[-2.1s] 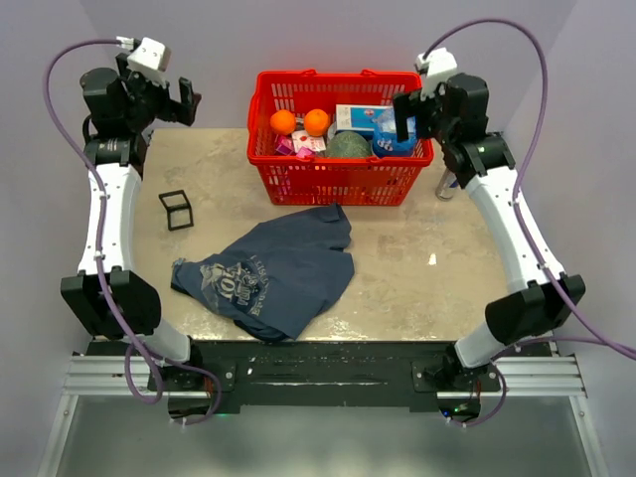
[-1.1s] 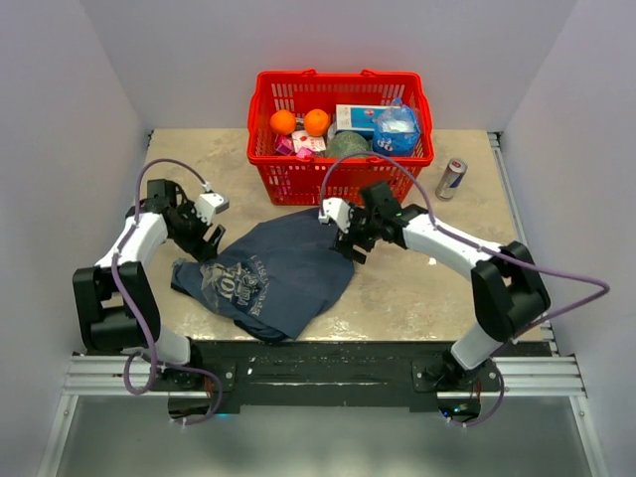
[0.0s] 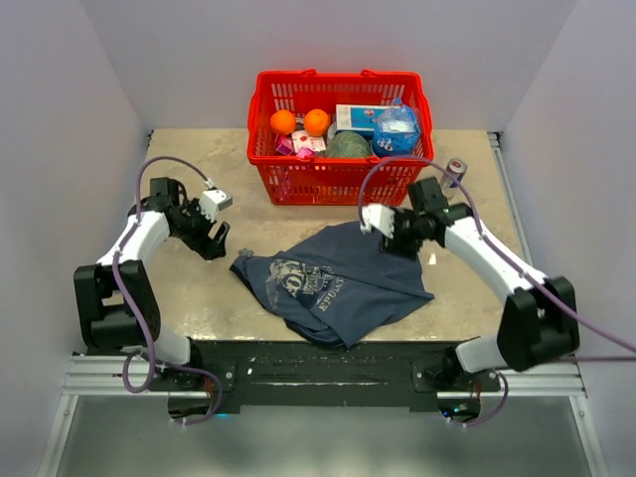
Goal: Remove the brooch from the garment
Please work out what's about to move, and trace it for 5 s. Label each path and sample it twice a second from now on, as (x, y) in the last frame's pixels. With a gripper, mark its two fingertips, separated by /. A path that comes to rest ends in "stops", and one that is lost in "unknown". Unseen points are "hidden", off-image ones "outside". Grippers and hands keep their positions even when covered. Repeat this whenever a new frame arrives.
navy printed shirt: (340, 282) (340, 282) (341, 281) (343, 275) (338, 272) (337, 270) (334, 257) (328, 256) (322, 254) (317, 253) (314, 252)
small shiny brooch: (245, 253) (245, 253) (245, 253) (246, 253) (247, 250) hidden hidden hidden hidden (257, 309) (253, 302)
robot's left gripper: (207, 237)/(225, 254) (220, 245)/(236, 260) (226, 260)/(233, 267) (238, 255)/(238, 255) (231, 240)/(241, 250) (240, 261)/(244, 263) (228, 175)/(228, 175) (210, 246)/(212, 254) (216, 255)/(227, 277) (218, 256)/(237, 264) (227, 245)/(227, 245)
robot's right gripper: (395, 254)/(398, 232) (389, 238)/(395, 220) (399, 232)/(400, 229) (404, 181)/(404, 180) (405, 182)/(405, 181) (406, 186)/(407, 185) (427, 168)/(428, 167) (445, 206)/(446, 206) (437, 253)/(438, 253) (432, 242)/(433, 241) (431, 237)/(431, 237)

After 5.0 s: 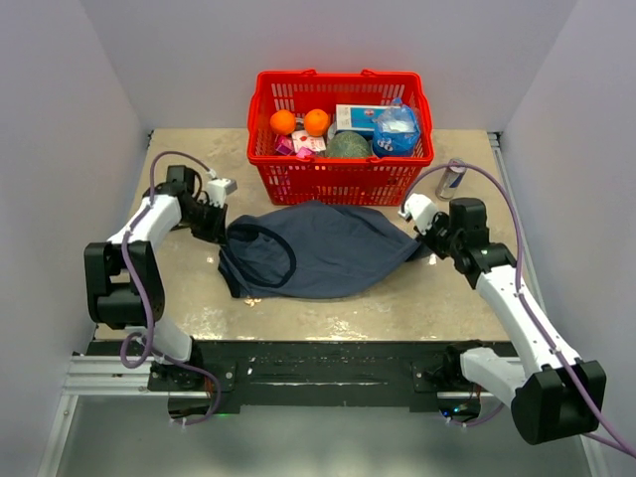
navy printed shirt: (314, 251) (307, 210) (310, 187) (335, 201) (344, 274) (345, 288) stops
small shiny brooch: (252, 301) (230, 225) (211, 182) (191, 199) (229, 257) (241, 266) (247, 266) (247, 266) (247, 266) (252, 261) (267, 248)
robot's left gripper: (226, 243)/(226, 243) (197, 181)/(198, 181) (165, 120)/(165, 120) (113, 100)/(114, 101) (187, 184)/(187, 184) (208, 215)/(216, 222) (199, 227)/(223, 239) (211, 268)/(228, 280) (217, 289)/(229, 299) (225, 297)/(225, 297) (237, 253)/(237, 254)
robot's right gripper: (431, 235)/(431, 235) (441, 177)/(442, 176) (470, 123)/(471, 122) (538, 124)/(539, 124) (475, 172)/(476, 172) (428, 196)/(435, 190) (381, 188)/(396, 171) (315, 241)/(319, 221) (297, 248)/(298, 229) (291, 240)/(291, 240) (304, 211)/(304, 210)

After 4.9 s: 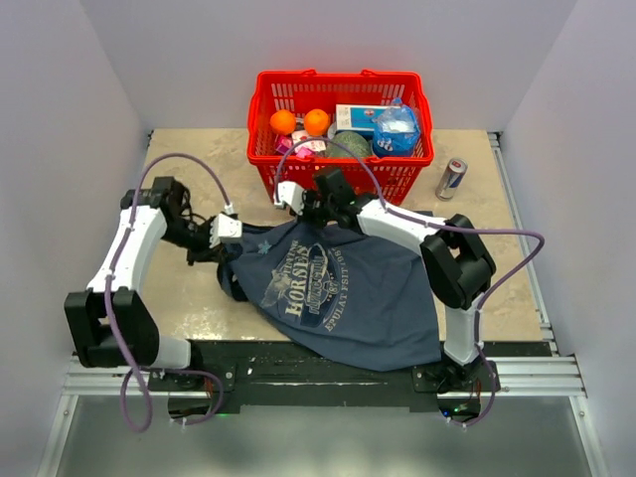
small shiny brooch: (264, 246) (274, 253) (275, 254) (275, 256) (275, 256) (275, 256) hidden hidden (274, 262) stops
robot's left gripper: (226, 261)/(226, 261) (226, 320)/(226, 320) (209, 298)/(210, 310) (235, 233)/(246, 244) (238, 244)/(255, 246) (260, 260)/(266, 261) (256, 263)/(256, 263) stops
robot's right gripper: (301, 218)/(301, 217) (305, 211)/(305, 210) (308, 219)/(308, 219) (313, 240)/(316, 223) (291, 242)/(294, 225) (292, 247)/(294, 237) (305, 258)/(307, 248) (281, 238)/(284, 224) (287, 273)/(289, 259) (278, 264)/(278, 251) (281, 269)/(278, 258)

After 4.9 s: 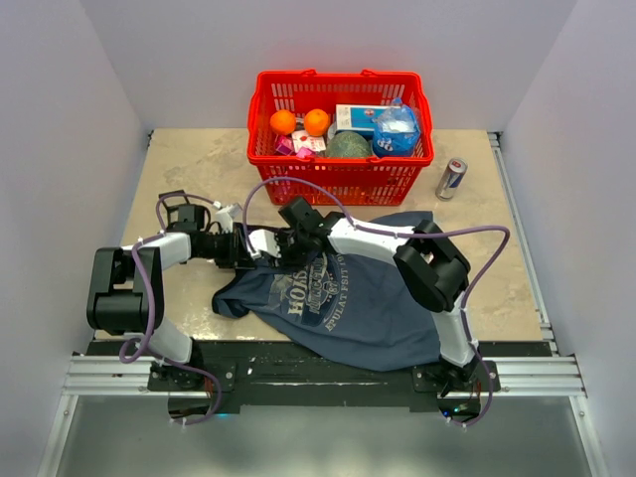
robot's left gripper: (255, 266)/(256, 266) (255, 263)/(257, 263) (255, 262)/(261, 262) (248, 238)/(259, 241) (246, 217)/(259, 222) (258, 239)/(265, 242) (265, 227)/(266, 228) (263, 227)/(264, 227) (258, 223)/(264, 228) (260, 224)/(272, 239) (270, 208)/(280, 222)
robot's right gripper: (281, 268)/(279, 257) (279, 270)/(276, 259) (272, 253)/(272, 253) (268, 235)/(268, 235) (265, 224)/(265, 223) (267, 218)/(267, 217) (265, 206)/(265, 206) (270, 195)/(271, 195) (296, 208)/(296, 207) (304, 222)/(304, 221) (291, 203)/(291, 203)

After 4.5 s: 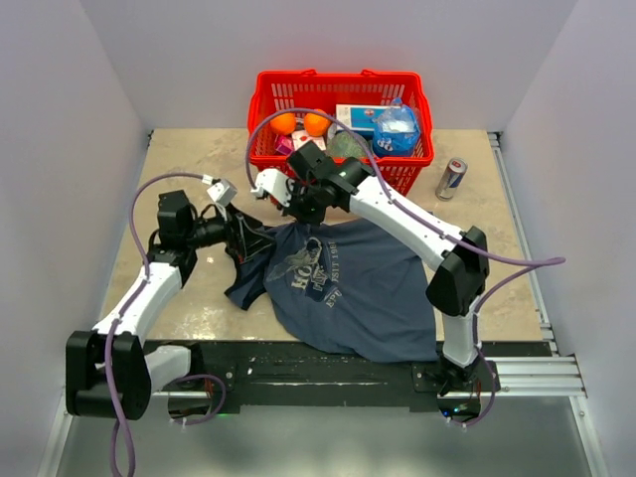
small shiny brooch: hidden hidden (275, 189) (269, 192) (275, 195) (276, 207) (279, 213) (279, 214) (280, 211) (281, 208) (282, 206)
robot's left gripper: (262, 223)/(274, 238) (271, 207)/(281, 221) (282, 206)/(287, 220) (282, 208)/(285, 215) (271, 203)/(280, 224) (270, 196)/(279, 218) (271, 191)/(278, 215) (274, 195)/(279, 215) (277, 196)/(279, 212) (283, 205)/(283, 209) (285, 205)/(285, 208)
robot's right gripper: (303, 220)/(303, 220) (289, 202)/(289, 201) (280, 193)/(281, 192) (274, 194)/(274, 194) (281, 196)/(281, 196) (283, 207)/(283, 207) stops

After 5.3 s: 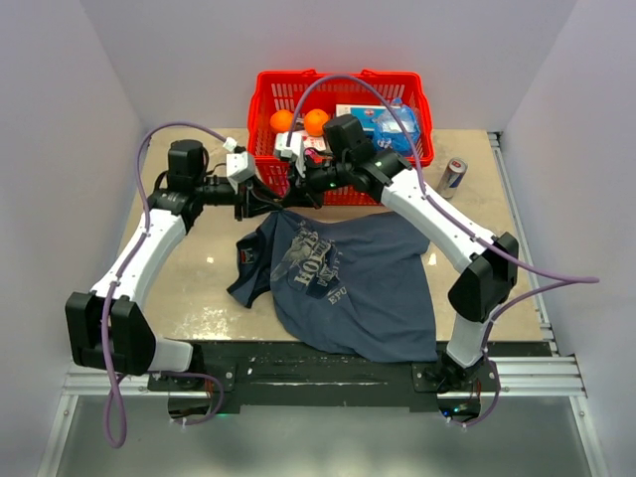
small shiny brooch: (279, 205) (280, 209) (281, 215) (281, 199) (281, 187) hidden hidden (289, 186) (284, 189) stops
robot's left gripper: (283, 200)/(284, 206) (287, 206)/(287, 208) (275, 190)/(280, 219) (276, 191)/(288, 215) (288, 202)/(292, 212) (290, 205)/(290, 206) (291, 206)/(292, 218) (265, 176)/(269, 191) (270, 178)/(268, 183) (277, 185)/(276, 186) (281, 190)/(280, 190)
robot's right gripper: (281, 205)/(281, 205) (285, 209)/(285, 208) (287, 213)/(287, 213) (297, 199)/(297, 199) (284, 191)/(284, 191) (284, 191)/(285, 191) (298, 196)/(298, 195) (292, 187)/(292, 187) (288, 191)/(288, 191) (288, 194)/(288, 193) (286, 197)/(286, 196)

